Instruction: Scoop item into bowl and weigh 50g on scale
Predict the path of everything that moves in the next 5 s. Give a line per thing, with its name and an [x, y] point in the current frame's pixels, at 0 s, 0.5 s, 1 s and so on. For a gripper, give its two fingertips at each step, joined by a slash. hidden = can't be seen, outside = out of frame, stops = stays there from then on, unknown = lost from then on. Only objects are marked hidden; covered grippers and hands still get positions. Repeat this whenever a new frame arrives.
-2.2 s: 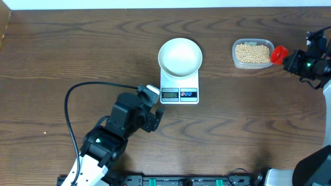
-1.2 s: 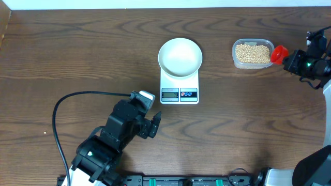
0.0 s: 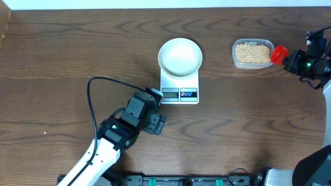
red measuring scoop: [282, 57] [282, 57] [282, 57] [282, 57] [282, 57] [280, 53] [273, 53] [265, 54] [259, 55] [255, 55] [258, 56]
robot's left gripper: [142, 106]/[163, 117] [143, 106]/[163, 117] [145, 102]/[165, 113] [146, 99]/[166, 110] stops
robot's right gripper: [285, 60]/[285, 60] [285, 60]/[285, 60] [285, 60]/[285, 60] [285, 60]/[285, 60] [285, 60]/[285, 60] [283, 56]/[283, 56] [265, 51]/[265, 51] [265, 56]/[265, 56] [258, 58]/[258, 58] [250, 60]/[250, 60] [265, 59]/[265, 59]

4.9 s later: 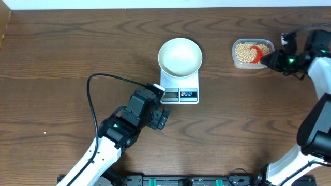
red measuring scoop: [258, 56] [256, 57] [252, 56] [252, 56] [256, 56] [262, 53] [258, 48] [237, 44] [211, 37] [192, 41] [184, 44]
robot's right gripper: [262, 59]/[262, 59] [261, 63]/[261, 63] [255, 61]/[255, 61] [255, 61]/[255, 61] [263, 63]/[263, 63] [271, 60]/[271, 60] [267, 56]/[267, 56] [243, 51]/[243, 51] [220, 42]/[220, 42] [206, 45]/[206, 45] [191, 50]/[191, 50]

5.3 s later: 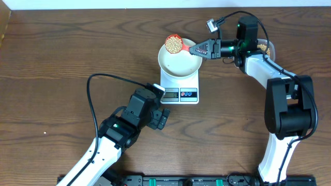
red measuring scoop: [178, 45] [180, 48] [184, 52] [191, 50] [186, 57] hidden hidden hidden hidden [267, 43] [265, 47]
robot's right gripper: [190, 50]/[190, 50] [190, 52]/[190, 52] [194, 58]/[194, 58] [199, 56]/[199, 56] [192, 62]/[192, 62] [192, 60]/[192, 60] [191, 59]/[191, 59] [215, 41]/[215, 41] [268, 46]/[268, 46] [266, 53]/[266, 53] [263, 58]/[263, 58]

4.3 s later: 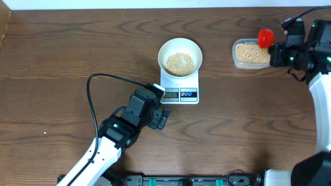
red measuring scoop: [268, 41] [266, 45] [264, 49] [260, 52] [253, 52] [255, 52] [245, 46] [235, 40] [209, 46] [193, 51] [190, 52]
robot's right gripper: [269, 50]/[269, 50] [263, 56]/[263, 56] [264, 59]/[264, 59] [262, 61]/[262, 61] [250, 59]/[250, 59] [263, 57]/[263, 57] [264, 52]/[264, 52] [243, 47]/[243, 47] [211, 52]/[211, 52] [199, 56]/[199, 56] [194, 57]/[194, 57]

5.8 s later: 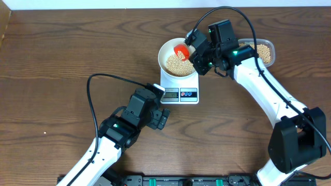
red measuring scoop: [185, 54] [189, 51] [191, 49] [192, 49] [191, 49] [223, 38] [249, 37] [255, 52] [252, 51] hidden [269, 48]
robot's right gripper: [191, 59]/[191, 59] [192, 58]/[192, 58] [199, 54]/[199, 54] [200, 54]/[200, 54] [199, 54]/[199, 54] [220, 43]/[220, 43] [270, 46]/[270, 46] [261, 59]/[261, 59] [255, 57]/[255, 57] [256, 56]/[256, 56] [269, 52]/[269, 52]

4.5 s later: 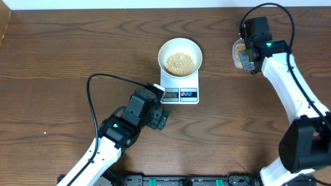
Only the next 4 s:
red measuring scoop: hidden [269, 48] [263, 55] [258, 61] stops
robot's right gripper: [256, 56]/[256, 56] [269, 52]/[269, 52] [255, 58]/[259, 62] [246, 58]/[260, 76] [252, 51]/[267, 67] [252, 61]/[269, 74] [270, 79]/[302, 84] [279, 117]/[316, 124] [283, 112]/[322, 119]

